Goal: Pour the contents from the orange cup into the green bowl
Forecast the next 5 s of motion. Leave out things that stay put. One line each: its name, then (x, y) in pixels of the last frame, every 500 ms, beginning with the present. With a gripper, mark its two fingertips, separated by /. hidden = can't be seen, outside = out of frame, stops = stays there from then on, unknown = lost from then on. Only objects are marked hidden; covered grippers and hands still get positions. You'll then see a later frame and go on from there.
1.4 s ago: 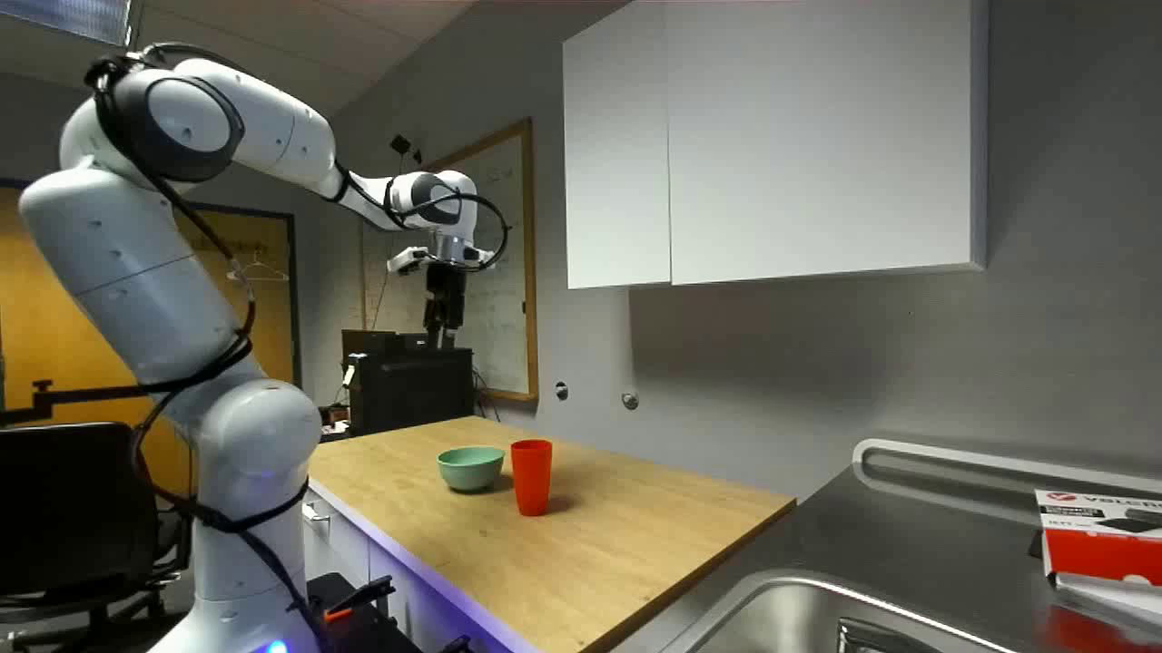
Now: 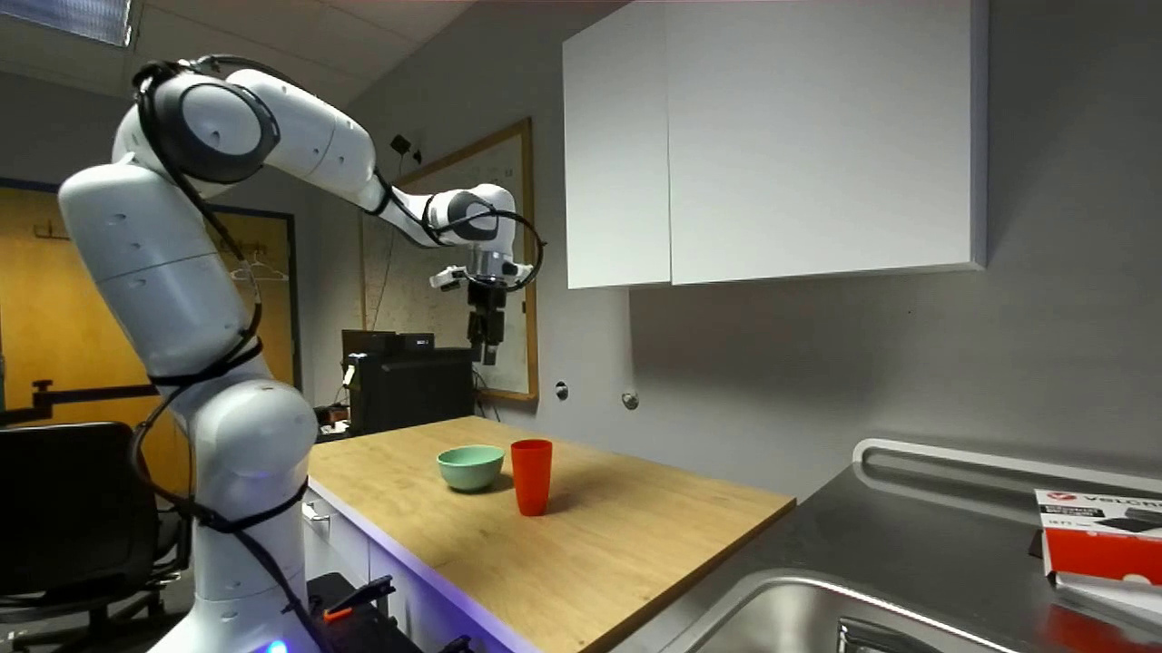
orange cup: (532, 477) (532, 477) (532, 477) (534, 477) (538, 476) (545, 468) (541, 441) (510, 421) (490, 420) (489, 412) (492, 401)
gripper: (490, 363)/(477, 361) (525, 396)/(516, 389) (541, 431)/(533, 420) (545, 459)/(538, 443) (544, 471)/(541, 461) (547, 457)/(547, 456) (545, 424)/(545, 424) (509, 399)/(508, 399) (484, 398)/(484, 399) (475, 402)/(475, 403) (476, 378)/(476, 380)

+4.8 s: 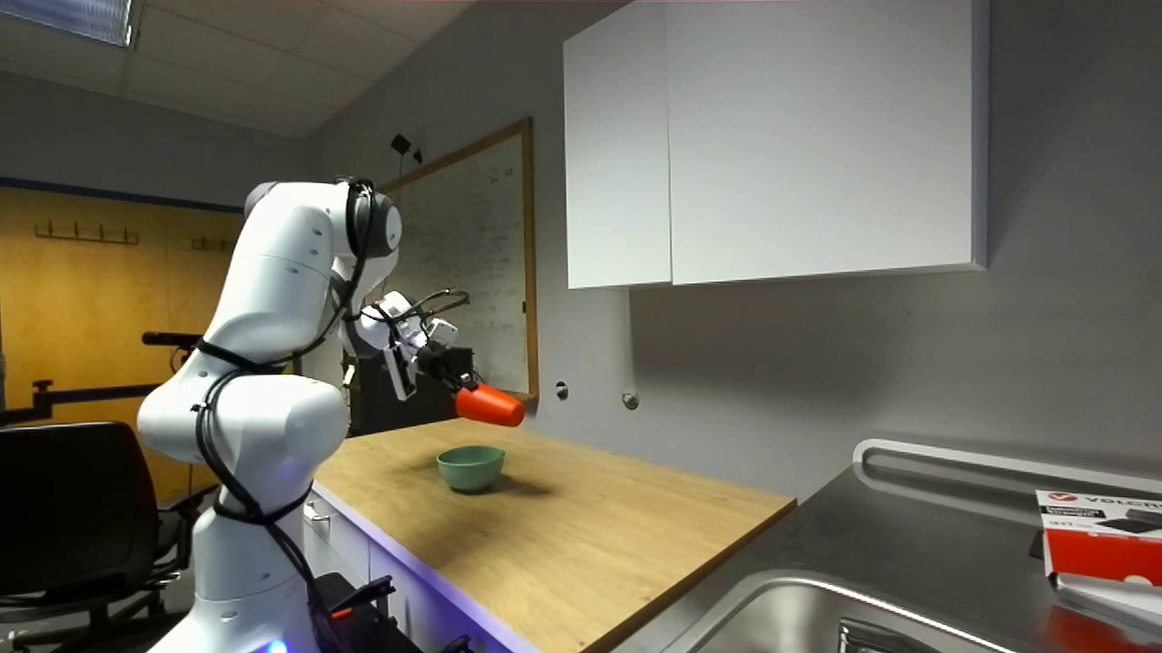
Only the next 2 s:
orange cup: (488, 406) (498, 394) (505, 394) stops

